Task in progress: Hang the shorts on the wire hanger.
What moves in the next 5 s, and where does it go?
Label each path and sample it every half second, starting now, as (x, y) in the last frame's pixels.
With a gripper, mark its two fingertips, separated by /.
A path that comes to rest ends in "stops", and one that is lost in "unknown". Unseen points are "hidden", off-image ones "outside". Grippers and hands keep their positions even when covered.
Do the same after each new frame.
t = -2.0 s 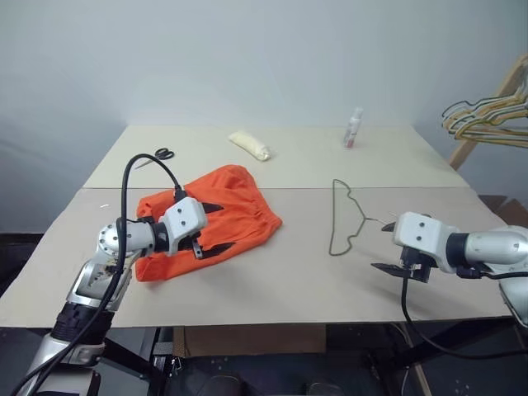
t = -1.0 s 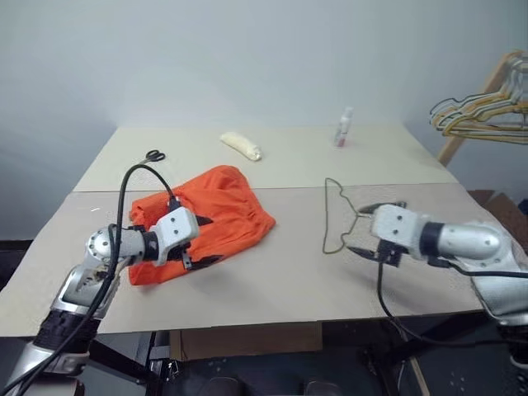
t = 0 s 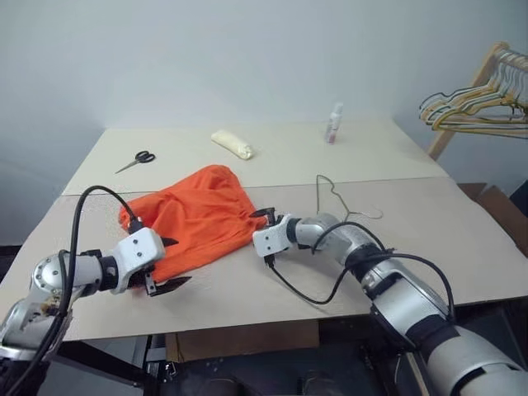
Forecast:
orange shorts: (193, 225) (203, 229) (212, 233) (220, 236) (222, 236) (234, 228) (245, 219) (241, 184) (235, 215) (229, 246) (228, 251)
left gripper: (179, 242)/(192, 277) (181, 254)/(190, 290) (182, 266)/(187, 303) (182, 279)/(182, 317) (172, 291)/(172, 310) (184, 255)/(185, 268) (197, 218)/(198, 225) (182, 146)/(183, 150) (161, 234)/(163, 238) (141, 321)/(143, 326) (145, 281)/(143, 324)
right gripper: (249, 216)/(257, 240) (266, 226)/(270, 243) (282, 236)/(284, 246) (295, 243)/(295, 247) (297, 239)/(296, 244) (297, 224)/(297, 229) (297, 209)/(297, 213) (296, 156)/(296, 160) (298, 215)/(298, 219) (301, 274)/(301, 278) (302, 243)/(304, 285)

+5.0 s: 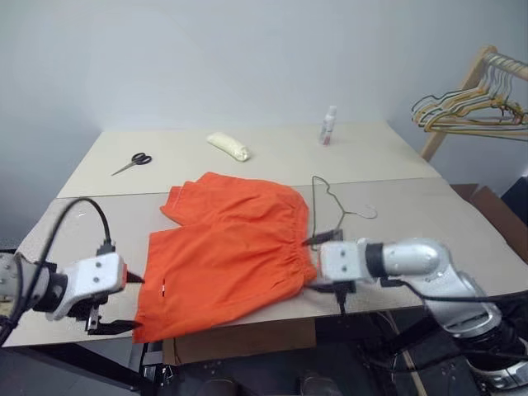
green wire hanger: (332, 214) (332, 213) (337, 215) (339, 216) (336, 215) (325, 213) (306, 187) (288, 161) (275, 140) (271, 127) (243, 97)
left gripper: (145, 281)/(143, 324) (203, 233)/(209, 274) (209, 231)/(213, 273) (223, 227)/(228, 269) (233, 229)/(241, 271) (235, 223)/(242, 263) (247, 190)/(252, 216) (259, 156)/(262, 169) (263, 133)/(265, 136) (257, 118)/(259, 121) (209, 100)/(212, 104)
right gripper: (302, 243)/(304, 285) (337, 230)/(318, 232) (350, 225)/(336, 235) (348, 217)/(327, 226) (334, 231)/(319, 241) (323, 236)/(321, 240) (310, 221)/(308, 225) (297, 207)/(295, 211) (293, 196)/(286, 203) (308, 188)/(280, 210) (313, 222)/(309, 239)

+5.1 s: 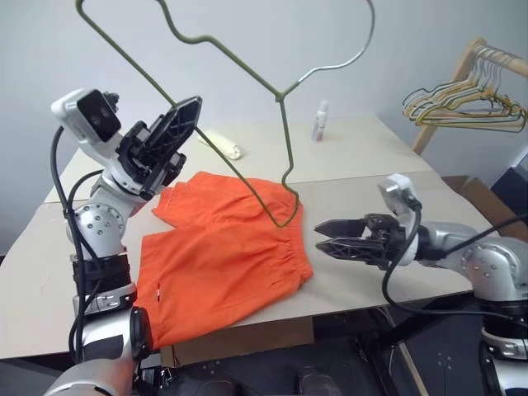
orange shorts: (221, 253) (224, 252) (224, 252) (224, 252) (225, 252) (225, 253) (224, 253) (230, 252) (230, 252) (233, 251) (237, 249)
green wire hanger: (238, 91) (247, 98) (250, 102) (256, 113) (279, 131) (348, 200) (380, 246) (372, 262) (367, 264) (348, 247) (331, 228)
left gripper: (200, 97)/(202, 101) (212, 101)/(215, 106) (218, 106)/(220, 111) (224, 117)/(227, 123) (246, 166)/(249, 181) (229, 230)/(234, 263) (223, 255)/(220, 292) (222, 258)/(218, 297) (224, 260)/(220, 299) (225, 262)/(222, 302) (226, 263)/(223, 303)
right gripper: (314, 229)/(315, 245) (290, 206)/(292, 224) (280, 214)/(280, 225) (277, 222)/(277, 226) (292, 229)/(292, 232) (359, 271)/(359, 275) (397, 303)/(397, 306) (389, 312)/(389, 315) (386, 315)/(386, 318) (368, 297)/(368, 300) (350, 274)/(350, 277)

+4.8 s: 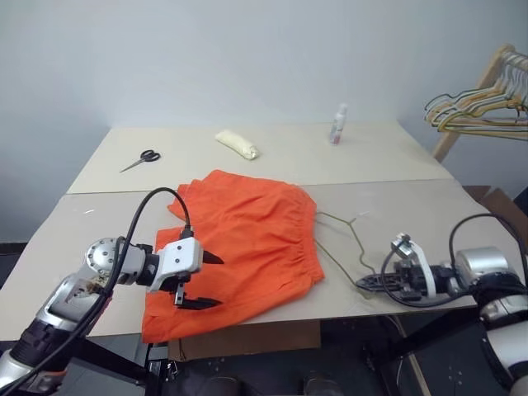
orange shorts: (235, 250) (239, 249) (245, 243) (237, 244) (228, 248) (223, 252) (220, 254) (220, 254) (214, 252) stops
green wire hanger: (333, 233) (327, 219) (323, 201) (305, 191) (283, 185) (269, 184) (264, 189) (263, 189) (256, 180) (254, 175) (250, 173)
left gripper: (224, 263)/(222, 303) (227, 264)/(225, 304) (231, 247)/(231, 285) (228, 156)/(230, 196) (233, 156)/(227, 192) (239, 171)/(229, 204) (233, 179)/(229, 199) (229, 187)/(231, 194) (223, 182)/(226, 186) (221, 178)/(224, 182) (218, 176)/(221, 180)
right gripper: (355, 282)/(355, 285) (343, 262)/(343, 265) (340, 248)/(340, 251) (335, 237)/(335, 240) (324, 223)/(324, 227) (315, 215)/(315, 219) (314, 214)/(313, 219) (319, 205)/(315, 221) (353, 221)/(336, 240) (310, 235)/(295, 245) (296, 237)/(292, 240)

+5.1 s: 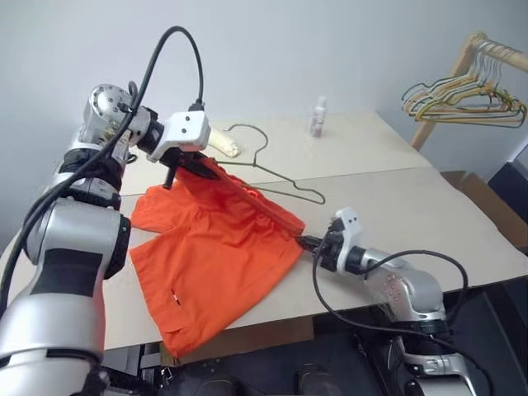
orange shorts: (213, 251) (232, 254) (250, 254) (264, 247) (270, 239) (272, 242) (275, 242) (277, 242) (309, 245) (410, 223) (477, 228)
green wire hanger: (249, 172) (244, 183) (245, 190) (249, 189) (256, 183) (262, 183) (276, 181) (290, 180) (344, 176) (481, 155) hidden
left gripper: (218, 176)/(220, 180) (214, 184)/(217, 188) (214, 188)/(217, 192) (220, 183)/(221, 187) (228, 177)/(230, 181) (229, 173)/(231, 182) (229, 161)/(230, 180) (230, 148)/(230, 178) (226, 120)/(236, 156) (251, 128)/(267, 165) (277, 129)/(301, 162)
right gripper: (296, 237)/(295, 239) (320, 233)/(318, 236) (338, 224)/(337, 227) (339, 198)/(338, 203) (323, 180)/(321, 192) (319, 186)/(316, 202) (323, 193)/(321, 204) (327, 201)/(325, 207) (369, 210)/(367, 213) (464, 190)/(462, 193) outside

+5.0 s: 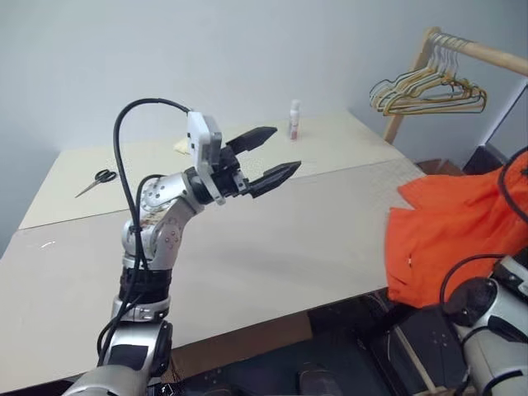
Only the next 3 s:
orange shorts: (477, 228) (491, 226) (495, 235) (496, 237) (498, 239) (499, 242) (515, 257)
left gripper: (277, 129)/(301, 162) (285, 136)/(309, 169) (287, 137)/(312, 172) (288, 140)/(311, 176) (286, 142)/(309, 178) (282, 143)/(304, 179) (218, 181)/(242, 209)

